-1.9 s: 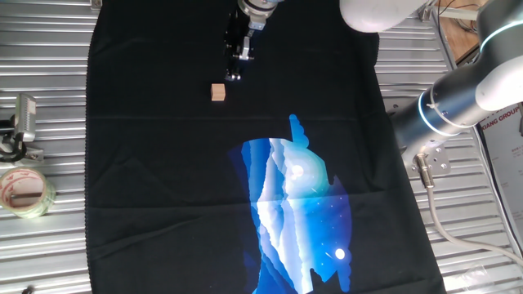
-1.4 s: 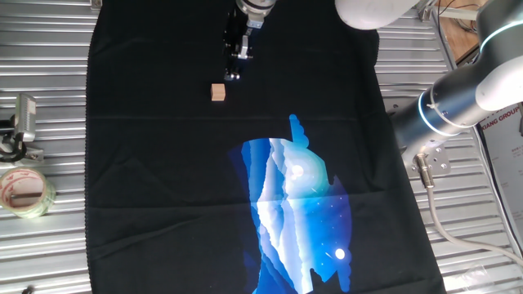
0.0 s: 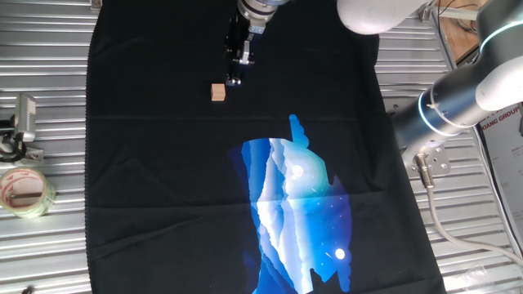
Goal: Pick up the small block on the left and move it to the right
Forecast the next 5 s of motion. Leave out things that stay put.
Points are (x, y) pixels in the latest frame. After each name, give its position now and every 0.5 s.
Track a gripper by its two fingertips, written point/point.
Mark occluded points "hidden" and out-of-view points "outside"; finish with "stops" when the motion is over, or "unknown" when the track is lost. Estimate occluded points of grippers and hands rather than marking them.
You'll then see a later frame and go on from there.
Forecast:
gripper: (227, 83)/(226, 62) (227, 83)/(225, 62) (228, 83)/(225, 62) (228, 83)/(227, 62) (227, 83)/(226, 62) (227, 83)/(226, 62) (227, 83)/(226, 62) (226, 84)/(226, 63) (227, 87)/(227, 67) (224, 91)/(224, 71) (223, 94)/(223, 74)

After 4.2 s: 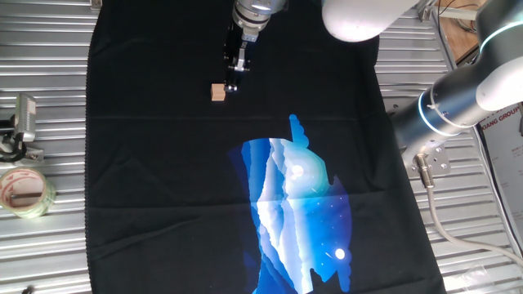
gripper: (225, 89)/(225, 69) (224, 92)/(224, 72) (223, 95)/(223, 76) (223, 93)/(222, 80) (223, 93)/(221, 80) (221, 94)/(219, 80) (219, 95)/(218, 82) (219, 96)/(218, 83) (217, 99)/(217, 86) stops

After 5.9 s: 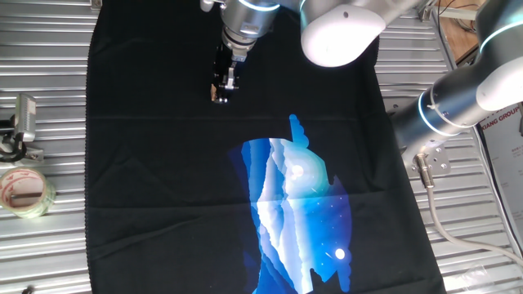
small wooden block: (217, 92) (217, 92) (217, 92) (217, 93) (218, 90) (218, 85) (219, 83) (218, 87) (217, 95) (217, 101) (218, 105)
gripper: (215, 101)/(214, 88) (215, 100)/(214, 87) (215, 98)/(215, 90) (215, 99)/(214, 90) (214, 97)/(214, 88) (215, 91)/(215, 82) (217, 88)/(217, 79) (215, 94)/(215, 85) (214, 100)/(215, 91) (215, 107)/(215, 97) (216, 111)/(216, 101)

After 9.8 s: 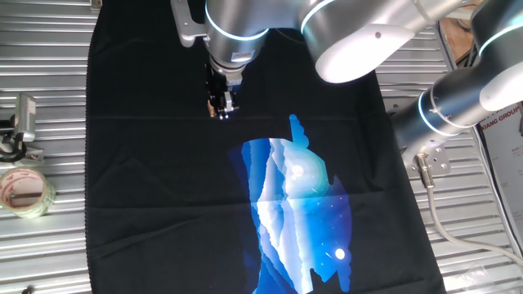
small wooden block: (216, 109) (216, 109) (219, 113) (222, 118) (224, 126) (226, 135) (230, 145) (234, 151) (236, 158) (238, 165) (237, 168)
gripper: (214, 114)/(211, 104) (215, 114)/(212, 104) (216, 116)/(213, 105) (220, 122)/(219, 112) (221, 132)/(220, 121) (224, 142)/(224, 131) (227, 150)/(227, 139) (231, 158)/(231, 147) (234, 166)/(233, 154) (236, 173)/(235, 161) (235, 175)/(234, 163)

